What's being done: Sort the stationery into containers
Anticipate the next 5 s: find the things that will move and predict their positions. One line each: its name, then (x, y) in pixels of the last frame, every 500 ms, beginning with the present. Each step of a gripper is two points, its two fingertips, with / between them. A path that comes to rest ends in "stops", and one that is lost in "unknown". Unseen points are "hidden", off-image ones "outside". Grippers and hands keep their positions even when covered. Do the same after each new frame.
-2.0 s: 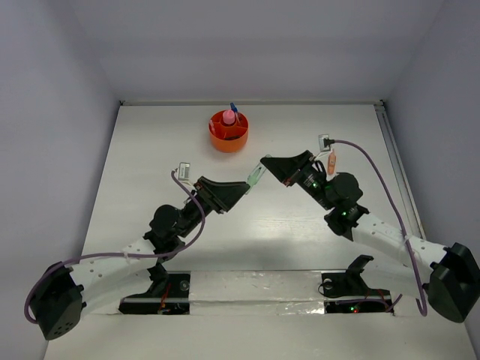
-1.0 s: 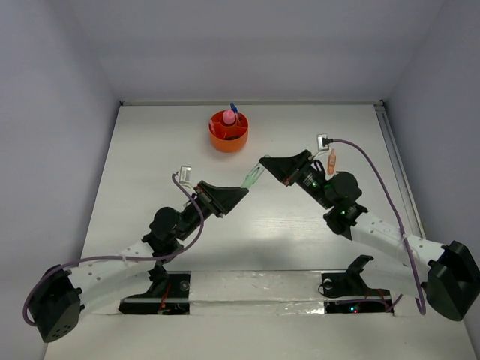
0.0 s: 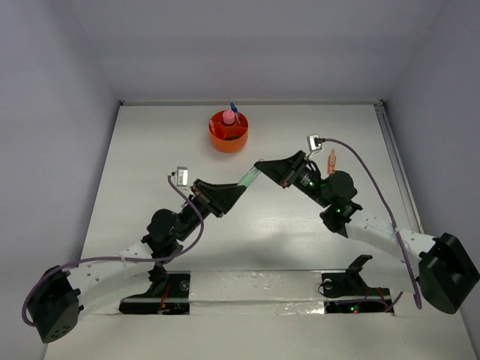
green highlighter: (250, 176) (254, 170) (258, 162) (251, 168) (231, 147) (216, 126) (215, 126) (215, 131) stops
robot's left gripper: (242, 183)/(243, 184) (250, 175)/(251, 176) (254, 168)/(256, 169) (251, 163)/(262, 168) (203, 177)/(218, 182) (176, 170)/(197, 174) (173, 173)/(196, 176) (178, 172)/(201, 176) (215, 174)/(236, 182) (234, 186)/(253, 196) (238, 186)/(257, 196)
robot's right gripper: (255, 164)/(255, 164) (254, 159)/(255, 159) (259, 155)/(260, 155) (253, 159)/(255, 159) (231, 136)/(234, 136) (210, 115)/(212, 113) (211, 118)/(214, 116) (210, 118)/(221, 110) (326, 140)/(335, 143) (328, 172)/(341, 177) (329, 170)/(338, 173)

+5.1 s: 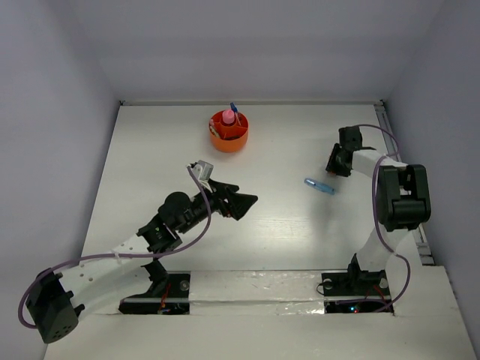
orange highlighter: (331, 163) hidden (277, 156) (269, 164) (269, 164) (269, 164) (269, 164) (269, 164) (267, 168) (264, 172) (261, 173)
robot's left gripper: (238, 186)/(257, 196) (240, 187)/(258, 196) (231, 185)/(253, 193) (232, 179)/(254, 186) (246, 172)/(255, 177) (254, 169)/(265, 176) (259, 168)/(263, 170) (262, 168)/(265, 170) (256, 173)/(259, 175) (253, 181)/(256, 183) (252, 183)/(255, 185)
robot's right gripper: (330, 170)/(337, 173) (327, 166)/(332, 168) (281, 171)/(284, 171) (276, 181)/(278, 181) (276, 181)/(278, 181) (276, 182)/(278, 182) (275, 183)/(277, 183) (275, 183)/(277, 183) (283, 169)/(286, 168) (279, 157)/(282, 156) (272, 156)/(275, 156)

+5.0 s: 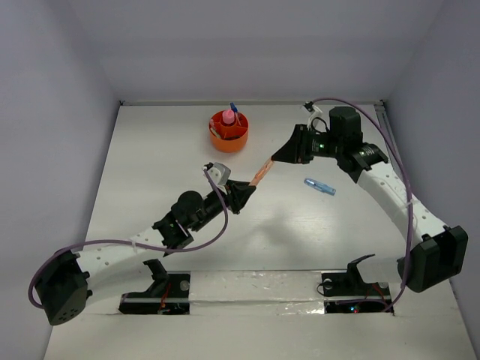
orange highlighter: (261, 173) (258, 174) (251, 179) (245, 182) (241, 177) (232, 159) (209, 124) (215, 124) (219, 121) hidden hidden
robot's left gripper: (252, 183)/(255, 185) (251, 182)/(254, 184) (248, 184)/(251, 186) (244, 187)/(247, 189) (241, 186)/(244, 187) (234, 168)/(237, 169) (211, 135)/(215, 135) (217, 133)/(220, 132) (219, 128)/(222, 128) (213, 129)/(223, 127) (208, 124)/(223, 121)
robot's right gripper: (272, 156)/(275, 156) (266, 160)/(268, 160) (256, 168)/(258, 167) (246, 173)/(248, 172) (243, 170)/(246, 170) (246, 164)/(255, 160) (269, 173)/(279, 170) (272, 182)/(282, 178) (271, 188)/(280, 183) (271, 192)/(280, 187) (280, 188)/(283, 187)

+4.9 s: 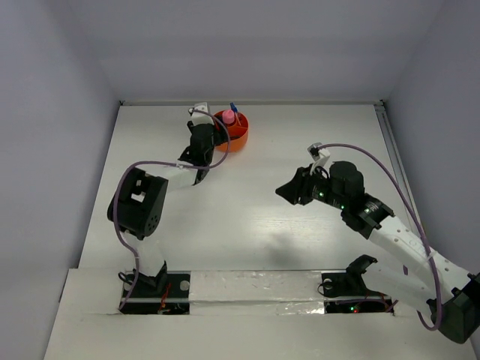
blue highlighter: hidden hidden (319, 186) (319, 186) (321, 189) (306, 180) (288, 167) (277, 160) stops
robot's left gripper: (210, 128)/(225, 125) (216, 128)/(233, 128) (216, 163)/(230, 166) (215, 174)/(229, 177) (217, 175)/(231, 179) (220, 176)/(233, 180) (230, 175)/(242, 181) (255, 171)/(268, 182) (265, 167)/(279, 178) (274, 171)/(278, 174) (272, 169)/(277, 173)
robot's right gripper: (275, 189)/(282, 187) (298, 189)/(302, 189) (296, 174)/(314, 169) (300, 182)/(316, 174) (306, 184)/(313, 181) (297, 169)/(302, 168) (280, 132)/(285, 130) (273, 142)/(276, 140) stops

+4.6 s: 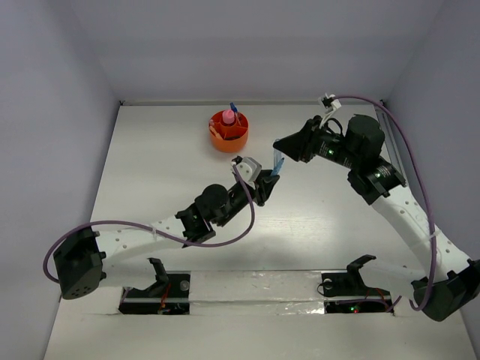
blue highlighter: (277, 162) (277, 161) (277, 161) (276, 162) (276, 164) (275, 166) (270, 170) (258, 157) (234, 138) (216, 124) (217, 129)
robot's left gripper: (273, 170)/(278, 174) (272, 169)/(277, 173) (272, 170)/(276, 173) (274, 171)/(277, 173) (274, 169)/(277, 171) (273, 171)/(277, 173) (267, 177)/(270, 178) (247, 158)/(269, 167) (198, 164)/(224, 171) (170, 164)/(198, 172) (167, 165)/(198, 171)
robot's right gripper: (274, 143)/(277, 141) (274, 142)/(277, 140) (274, 141)/(277, 139) (277, 145)/(280, 143) (272, 151)/(276, 149) (272, 156)/(275, 154) (268, 165)/(272, 164) (261, 149)/(265, 149) (225, 120)/(229, 118) (209, 114)/(213, 110) (210, 126)/(216, 121)

